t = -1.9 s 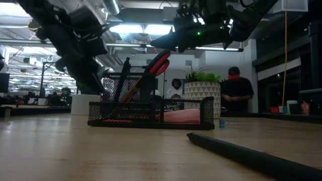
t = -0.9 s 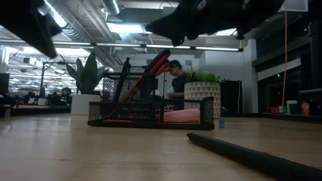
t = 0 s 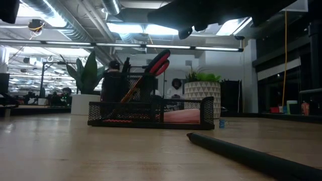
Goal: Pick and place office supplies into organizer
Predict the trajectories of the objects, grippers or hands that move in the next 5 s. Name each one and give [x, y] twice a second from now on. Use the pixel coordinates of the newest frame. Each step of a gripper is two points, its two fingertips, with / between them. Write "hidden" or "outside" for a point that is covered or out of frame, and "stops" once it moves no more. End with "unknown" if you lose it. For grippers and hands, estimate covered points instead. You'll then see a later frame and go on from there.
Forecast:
robot's left gripper: outside outside outside outside outside outside outside [0, 101]/outside [79, 52]/[77, 51] [129, 59]/[129, 57] [119, 82]/[120, 81]
robot's right gripper: [147, 13]/[147, 13] [148, 15]/[148, 15] [148, 15]/[148, 15] [148, 15]/[148, 15] [148, 15]/[148, 15] [148, 15]/[148, 15] [148, 15]/[148, 15] [148, 16]/[148, 16] outside [220, 27]/[220, 27] [229, 33]/[229, 33]

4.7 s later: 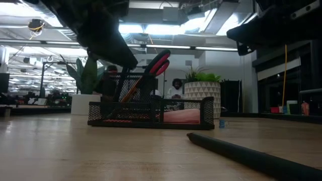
robot's left gripper: [134, 67]/[135, 65] [118, 84]/[119, 83] [116, 100]/[117, 100] [117, 99]/[121, 98] [129, 52]/[129, 49] [118, 49]/[117, 48] [89, 60]/[89, 60] [84, 54]/[83, 54] [91, 56]/[91, 56] [96, 57]/[96, 57] [100, 61]/[100, 61]
robot's right gripper: [228, 30]/[228, 30] [229, 33]/[229, 33] [223, 38]/[223, 38] [222, 38]/[222, 38] [222, 38]/[222, 38] [223, 41]/[223, 41] [223, 42]/[223, 42] [229, 62]/[229, 62] [239, 84]/[238, 84] [252, 99]/[248, 100] [245, 99]/[239, 100]

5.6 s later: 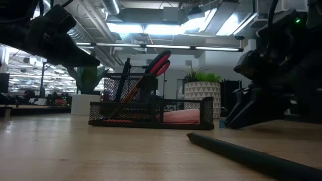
blue binder clip: [223, 124] [223, 124] [221, 123] [221, 102] [210, 74] [182, 60] [147, 67] [128, 78] [136, 85] [135, 89] [131, 96]
robot's left gripper: [100, 64]/[100, 64] [99, 65]/[99, 65] [99, 65]/[99, 65] [99, 65]/[99, 65] [100, 63]/[100, 63] [96, 57]/[96, 57] [78, 45]/[78, 45] [70, 58]/[69, 58] [68, 57]/[68, 57] [72, 57]/[71, 57] [71, 58]/[71, 58]
robot's right gripper: [229, 126]/[223, 125] [226, 126]/[224, 125] [225, 127]/[225, 127] [223, 106]/[223, 106] [216, 69]/[216, 69] [186, 56]/[186, 56] [146, 68]/[146, 68] [128, 72]/[128, 72] [138, 80]/[138, 80] [133, 92]/[133, 92] [131, 94]/[132, 94]

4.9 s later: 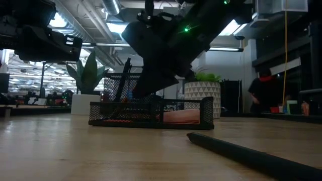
robot's left gripper: [72, 58]/[71, 58] [71, 58]/[71, 57] [75, 53]/[74, 53] [83, 44]/[83, 44] [110, 59]/[110, 59] [128, 59]/[128, 59] [137, 73]/[137, 73] [143, 87]/[143, 87] [147, 83]/[147, 84] [144, 84]/[143, 86] [144, 94]/[142, 95]
robot's right gripper: [132, 93]/[133, 93] [129, 90]/[134, 91] [142, 65]/[142, 65] [185, 73]/[185, 73] [198, 66]/[198, 66] [193, 65]/[193, 65] [191, 66]/[191, 66] [190, 69]/[190, 69] [189, 74]/[189, 74] stops

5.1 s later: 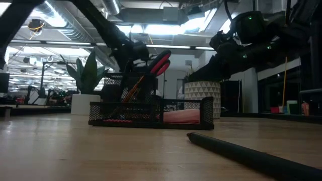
robot's left gripper: [144, 99]/[142, 101] [145, 105]/[143, 106] [142, 113]/[139, 114] [139, 116]/[137, 117] [134, 117]/[133, 118] [133, 117]/[133, 117] [134, 103]/[134, 103] [138, 94]/[138, 94] [141, 100]/[141, 100] stops
robot's right gripper: [188, 76]/[188, 76] [189, 78]/[189, 78] [189, 80]/[189, 80] [190, 80]/[190, 80] [190, 80]/[190, 80] [191, 83]/[191, 83] [194, 91]/[194, 91] [194, 91]/[194, 91] [194, 90]/[194, 90] [191, 83]/[191, 83] [191, 83]/[191, 83]

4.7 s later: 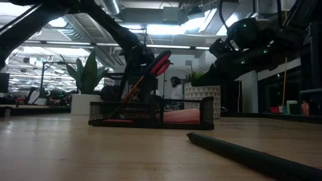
robot's left gripper: [142, 100]/[142, 100] [142, 100]/[142, 101] [138, 113]/[137, 113] [141, 114]/[140, 115] [137, 119]/[137, 119] [137, 119]/[137, 119] [137, 119]/[137, 119] [135, 112]/[135, 112] [133, 109]/[133, 109] [135, 109]/[135, 109] [136, 108]/[136, 108]

